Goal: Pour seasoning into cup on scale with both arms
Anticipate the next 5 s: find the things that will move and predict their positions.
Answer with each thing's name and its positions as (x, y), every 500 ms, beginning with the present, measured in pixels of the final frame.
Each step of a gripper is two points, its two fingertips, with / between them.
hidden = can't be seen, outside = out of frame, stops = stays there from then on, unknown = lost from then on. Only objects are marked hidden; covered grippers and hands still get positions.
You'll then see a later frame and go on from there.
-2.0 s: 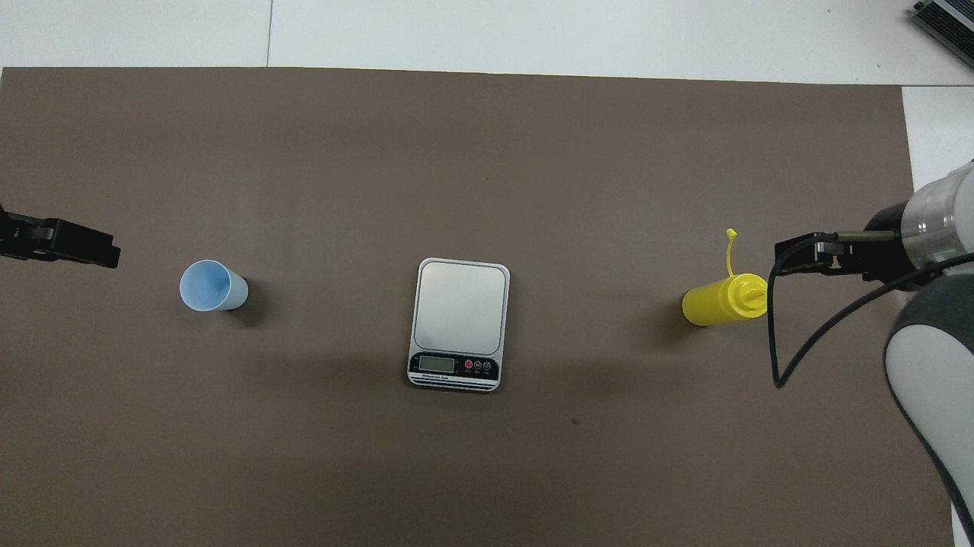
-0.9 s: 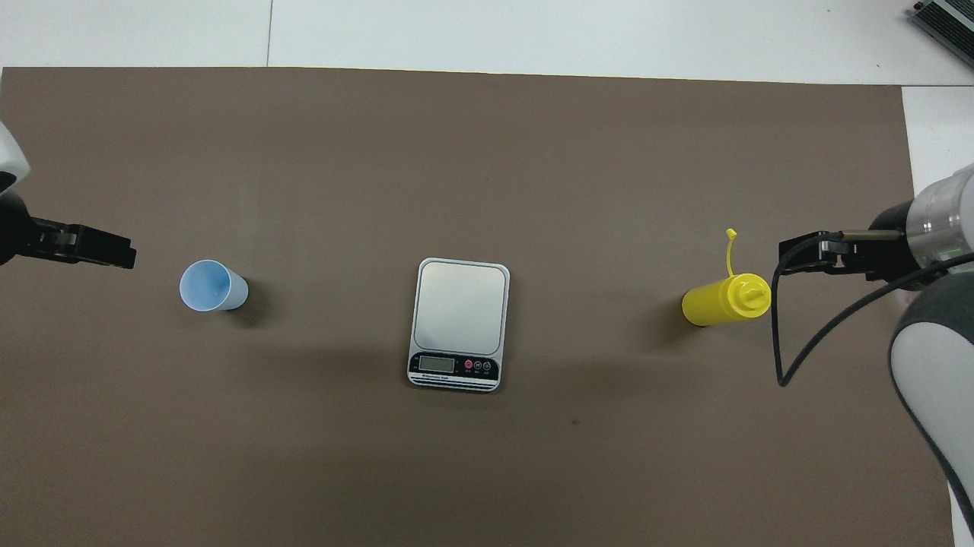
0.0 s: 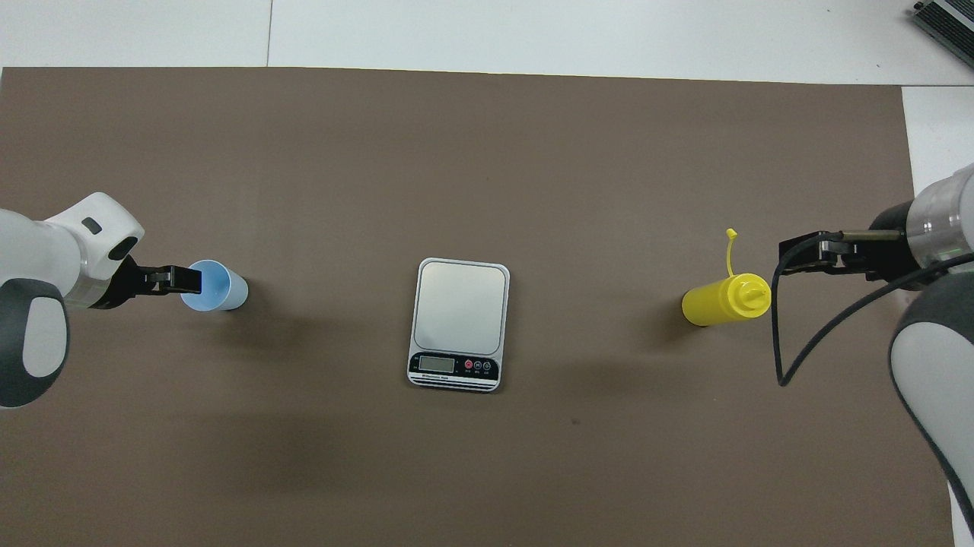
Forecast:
light blue cup: (213, 287) (213, 287) (213, 287) (205, 272) (224, 245) (338, 239) (444, 271) (455, 282) (455, 288) stops
robot's left gripper: (192, 283)/(130, 288) (200, 287)/(142, 296) (209, 291)/(174, 298) (193, 286)/(190, 286) (182, 241)/(179, 241) (332, 244)/(330, 245) (428, 274)/(425, 274) (433, 279)/(430, 279) (434, 287)/(431, 287) (443, 293)/(440, 293) (440, 292)/(435, 292)

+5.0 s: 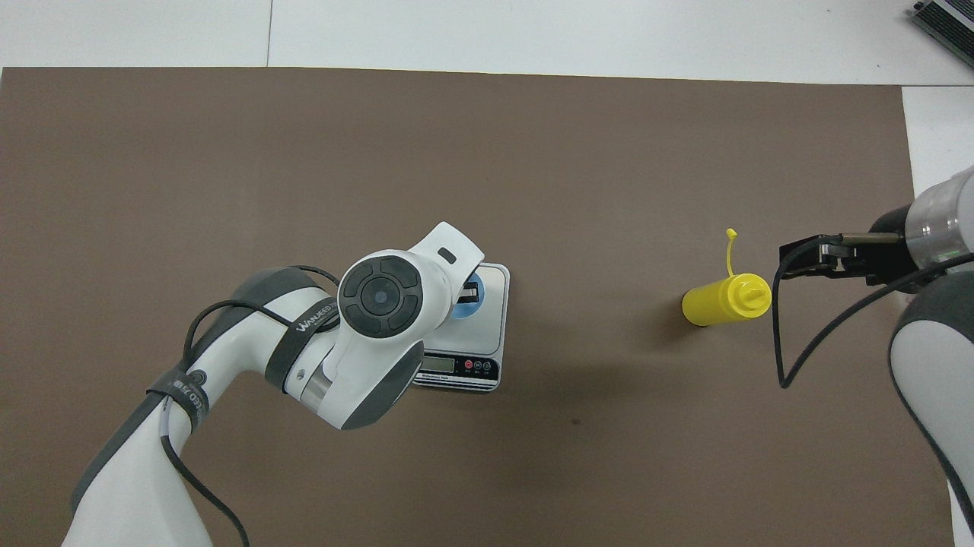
yellow squeeze bottle: (727, 299) (727, 299) (727, 299) (727, 299) (727, 299) (727, 299) (727, 299) (726, 299) (706, 289) (640, 259) (579, 243)
robot's left gripper: (442, 292)/(434, 293) (445, 258)/(388, 266) (356, 232)/(283, 234) (229, 231)/(150, 223) (149, 236)/(68, 224) (134, 238)/(48, 225) (113, 243)/(28, 235) stops
robot's right gripper: (867, 275)/(787, 269) (865, 275)/(785, 270) (871, 273)/(790, 267) (882, 265)/(802, 252) (867, 269)/(806, 225) (836, 273)/(796, 220) (778, 292)/(748, 242) (742, 313)/(718, 263) (704, 318)/(689, 281) (600, 286)/(597, 250) (560, 265)/(556, 231)

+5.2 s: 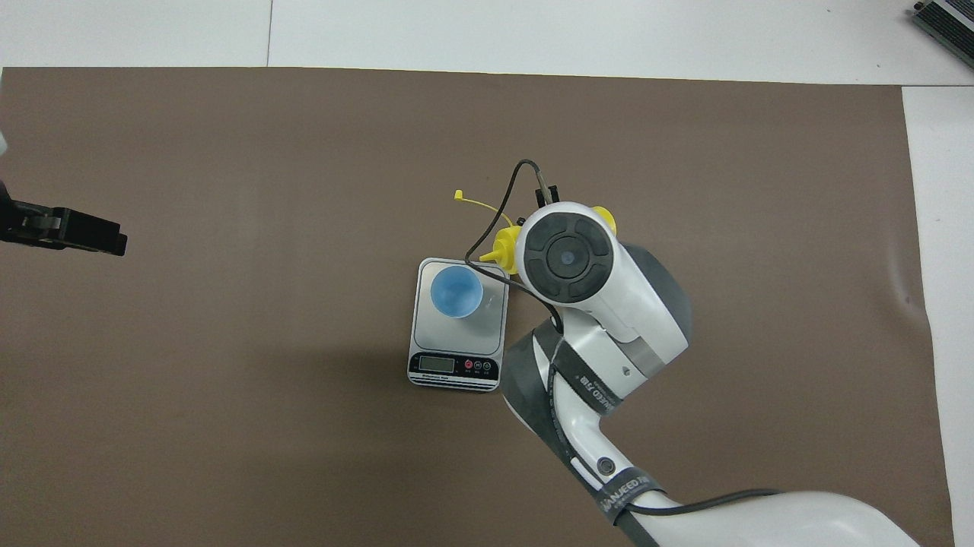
yellow squeeze bottle: (555, 237) (550, 222) (543, 196) (514, 203) (508, 200) (508, 203) (525, 196) (551, 208) (576, 230) (608, 246) (679, 262)
robot's right gripper: (560, 255)/(552, 221) (558, 236)/(540, 206) (554, 209)/(528, 182) (526, 206)/(496, 185) (521, 204)/(488, 186) (521, 204)/(488, 186) (531, 203)/(502, 179) (558, 229)/(543, 194) (577, 251)/(576, 212) (612, 272)/(609, 234) (662, 287)/(659, 251)

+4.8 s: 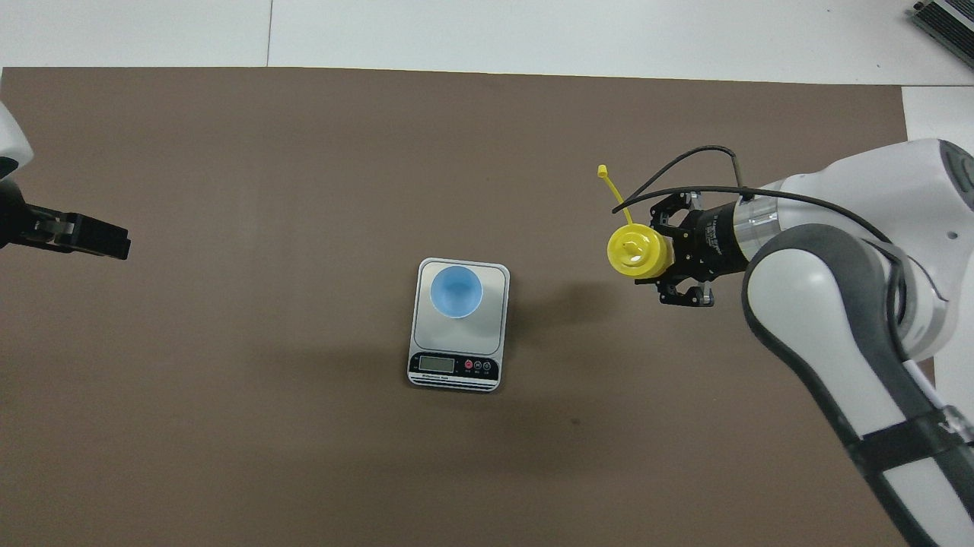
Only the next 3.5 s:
yellow squeeze bottle: (644, 251) (701, 278) (727, 304) stops
robot's right gripper: (640, 280)/(636, 243) (686, 312)/(682, 277) (711, 325)/(706, 293) (751, 331)/(737, 274) (822, 309)/(782, 260) (825, 256)/(754, 236) (842, 245)/(761, 238) (878, 256)/(796, 253)

